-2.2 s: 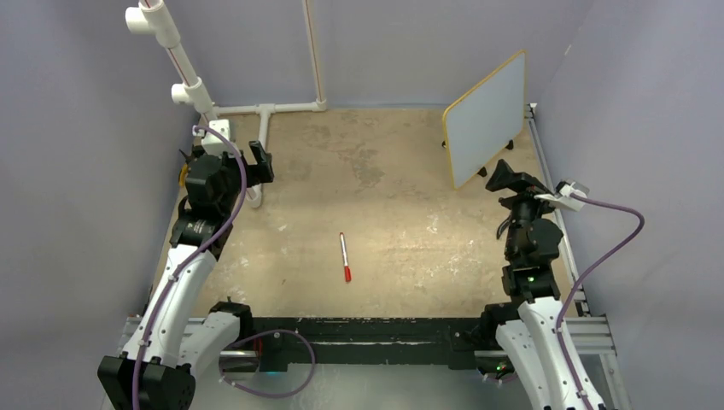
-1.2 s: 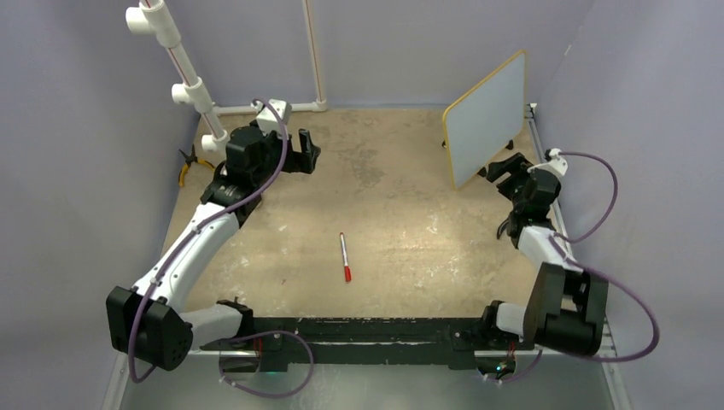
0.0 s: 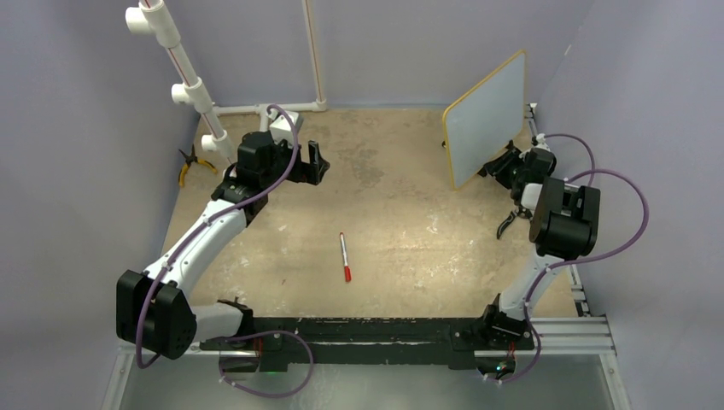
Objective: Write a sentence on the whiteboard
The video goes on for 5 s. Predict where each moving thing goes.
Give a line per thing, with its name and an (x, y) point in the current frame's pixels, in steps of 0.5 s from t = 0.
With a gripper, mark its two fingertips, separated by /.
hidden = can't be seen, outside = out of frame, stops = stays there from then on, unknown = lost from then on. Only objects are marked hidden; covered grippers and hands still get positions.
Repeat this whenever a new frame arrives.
yellow-framed whiteboard: (485, 119) (485, 119) (485, 119) (485, 120) (484, 124) (484, 125) (482, 125) (482, 126) (476, 129) (452, 140) (423, 152)
robot's right gripper: (486, 164)/(493, 170) (484, 162)/(489, 167) (482, 164)/(486, 168) (477, 166)/(481, 169) (460, 171)/(466, 175) (458, 174)/(466, 177) (453, 174)/(459, 176) (449, 173)/(452, 174) (443, 175)/(446, 176) (420, 189)/(423, 189) (391, 205)/(393, 205)

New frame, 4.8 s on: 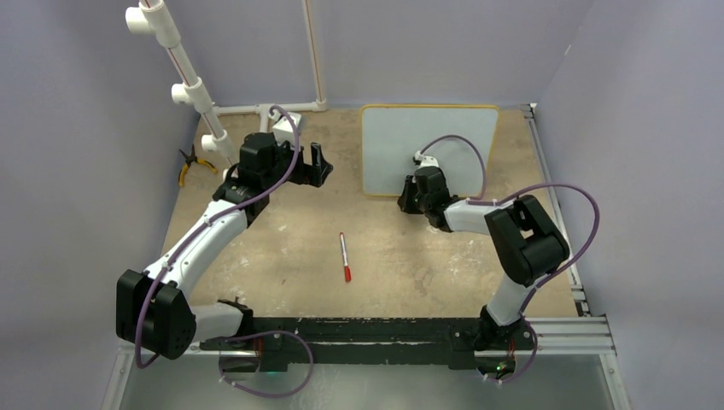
yellow-framed whiteboard: (428, 151) (414, 156) stops
white marker: (344, 251) (344, 251) (344, 251) (344, 251) (344, 251) (343, 252) (341, 253) (354, 241) (367, 244) (372, 240) (376, 238)
red marker cap: (347, 274) (347, 274) (347, 274) (347, 274) (347, 274) (345, 274) (332, 272) (339, 264) (350, 265) hidden hidden
robot's left gripper: (304, 158)/(332, 167) (298, 196)/(325, 200) (313, 237)/(341, 240) (323, 259)/(346, 262) (342, 252)/(358, 254) (342, 257)/(347, 258) (337, 256)/(339, 256) (351, 248)/(353, 250) (362, 253)/(363, 254) (358, 248)/(369, 262) (355, 254)/(367, 269)
robot's right gripper: (398, 201)/(401, 201) (386, 208)/(389, 208) (377, 198)/(401, 199) (397, 197)/(423, 197) (406, 197)/(434, 198) (407, 197)/(434, 198) (393, 207)/(418, 204) (376, 226)/(389, 218) (368, 235)/(373, 229) (369, 235)/(369, 235) (371, 227)/(371, 227)

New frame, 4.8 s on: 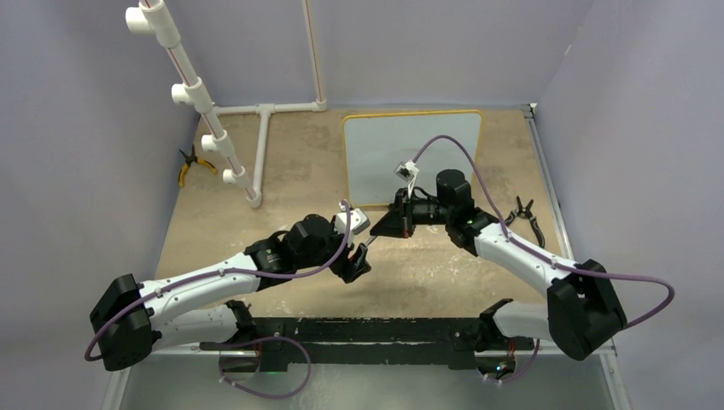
white marker: (374, 237) (378, 239) (380, 243) (382, 248) (382, 250) (385, 244) (394, 233) (405, 223) (405, 211) (401, 203) (398, 191)
robot's left gripper: (356, 249)/(370, 267) (359, 264)/(360, 266) (362, 265)/(363, 268) (361, 267)/(362, 270) (361, 269)/(362, 272) (367, 260)/(368, 264) (376, 248)/(377, 252) (355, 261)/(356, 265) (353, 254)/(355, 257) (346, 254)/(354, 257) (334, 234)/(360, 242)
robot's right gripper: (371, 230)/(371, 229) (371, 230)/(371, 230) (372, 236)/(377, 229) (375, 252)/(377, 249) (375, 254)/(375, 253) (380, 244)/(381, 243) (392, 235)/(393, 234) (407, 219)/(408, 219) (409, 207)/(410, 207) (405, 201)/(406, 200) (403, 189)/(403, 189)

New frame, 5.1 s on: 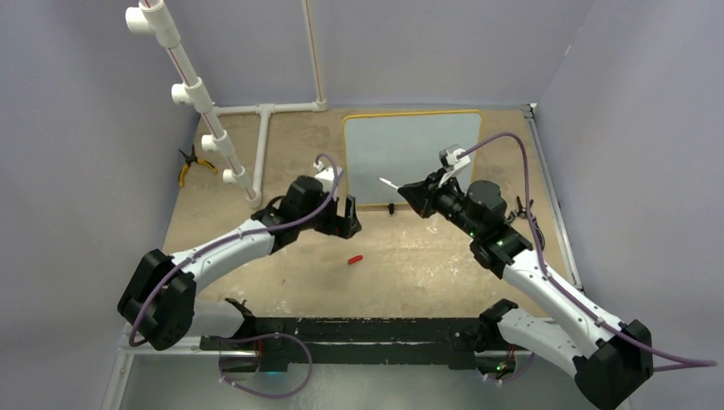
white marker: (397, 188) (384, 168) (374, 156) (370, 139) (371, 138) (374, 156) (373, 141) (372, 140) (370, 137) (375, 136) (378, 142)
robot's left gripper: (334, 218)/(360, 226) (340, 172)/(357, 180) (345, 172)/(354, 177) (347, 169)/(352, 172) (348, 168)/(351, 170) (348, 168)/(351, 170) (349, 168)/(350, 169) (349, 167)/(350, 168) (349, 169)/(350, 170) (349, 169)/(350, 170) (343, 164)/(351, 168)
robot's right gripper: (401, 186)/(402, 186) (387, 166)/(388, 166) (376, 153)/(377, 153) (373, 136)/(374, 136) (374, 136)/(375, 136) (376, 153)/(376, 152) (377, 140)/(378, 139) (374, 140)/(375, 139) (373, 135)/(374, 135) (378, 132)/(379, 132) (379, 139)/(380, 139)

